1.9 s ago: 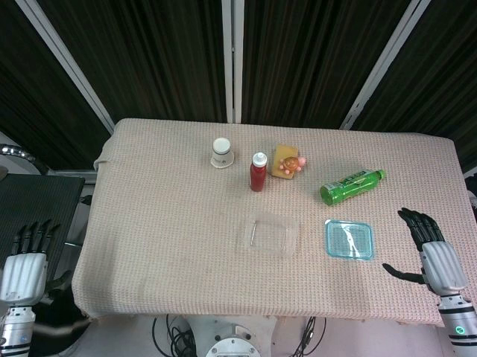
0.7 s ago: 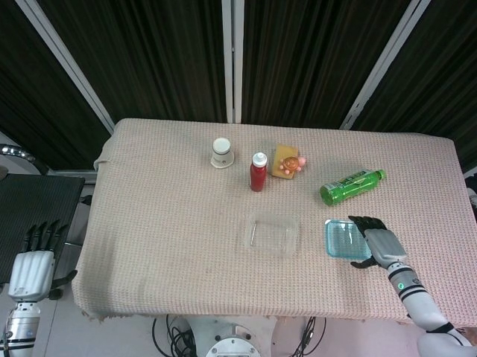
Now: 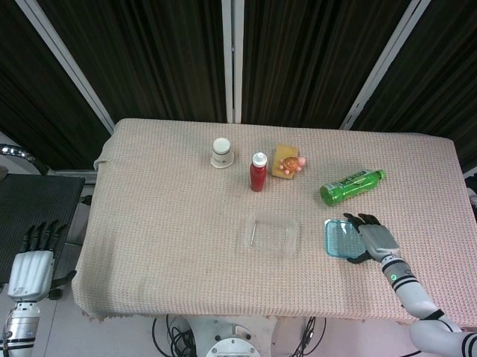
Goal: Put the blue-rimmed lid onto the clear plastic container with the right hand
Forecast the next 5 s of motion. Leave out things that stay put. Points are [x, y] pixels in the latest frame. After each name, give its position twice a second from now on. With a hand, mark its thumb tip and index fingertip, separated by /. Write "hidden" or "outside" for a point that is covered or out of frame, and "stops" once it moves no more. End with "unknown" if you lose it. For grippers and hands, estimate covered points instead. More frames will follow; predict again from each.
blue-rimmed lid: [348, 239] [346, 235] [337, 233] [320, 226] [306, 217] [297, 224] [268, 230] [252, 230] stops
clear plastic container: [271, 234] [271, 234] [272, 235] [267, 234] [258, 232] [256, 232] stops
right robot hand: [347, 259]/[344, 213] [343, 254]/[341, 209] [337, 253]/[332, 206] [321, 245]/[314, 199] [308, 236]/[299, 191] [302, 244]/[289, 196] [274, 250]/[259, 202] [257, 250]/[242, 204] stops

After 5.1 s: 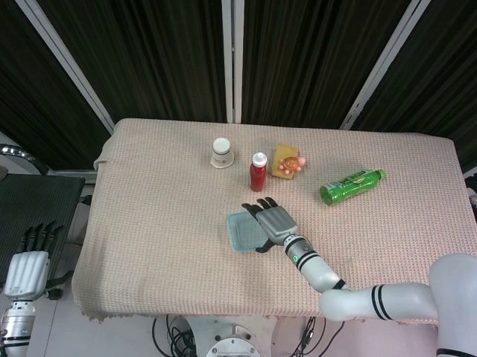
right robot hand: [256, 249]/[241, 205] [256, 253]/[240, 208] [250, 254]/[231, 209] [243, 254]/[222, 208] [241, 256]/[220, 212] [244, 261]/[222, 218] [250, 271]/[225, 228] [256, 282]/[228, 240] [259, 277]/[233, 233] [272, 255]/[255, 210] [270, 251]/[254, 206]

